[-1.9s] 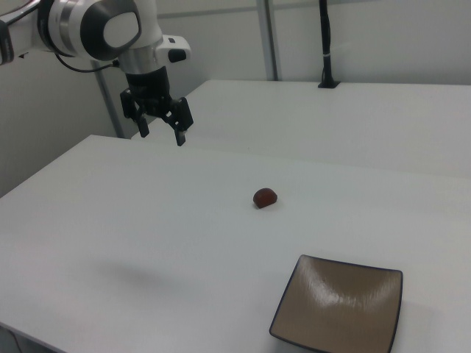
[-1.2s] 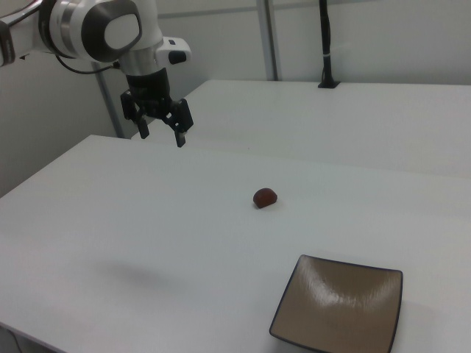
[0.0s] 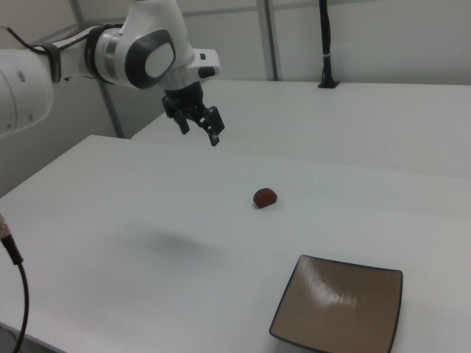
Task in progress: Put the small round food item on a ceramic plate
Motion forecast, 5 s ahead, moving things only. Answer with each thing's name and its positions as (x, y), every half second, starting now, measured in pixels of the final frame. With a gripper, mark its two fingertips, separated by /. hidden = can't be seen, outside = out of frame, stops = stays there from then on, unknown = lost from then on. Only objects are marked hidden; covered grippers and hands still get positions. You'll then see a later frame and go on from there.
small dark red round food item: (265, 198) (265, 198) (265, 198) (265, 198) (265, 198) (265, 198) (265, 198) (265, 198) (265, 189) (266, 169) (262, 151)
gripper: (215, 143)/(188, 133) (231, 144)/(211, 129) (253, 156)/(236, 139) (265, 173)/(250, 157) (267, 184)/(253, 168) (271, 193)/(257, 178) (272, 200)/(258, 186) (271, 202)/(261, 192) (270, 197)/(266, 192) (277, 176)/(273, 171) (266, 150)/(261, 144)

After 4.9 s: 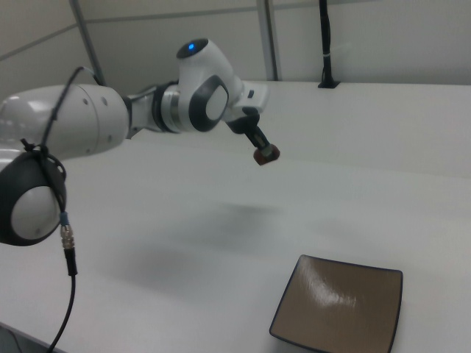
small dark red round food item: (266, 154) (248, 140) (269, 173) (291, 208) (313, 244) (328, 278) (337, 309) stops
gripper: (270, 156)/(266, 151) (253, 143)/(247, 137) (267, 163)/(256, 160) (303, 203)/(290, 201) (319, 243)/(305, 241) (343, 281)/(329, 279) (345, 306)/(332, 305) (355, 305)/(322, 301) (331, 227)/(287, 219) (253, 153)/(217, 141) (176, 140)/(144, 130)

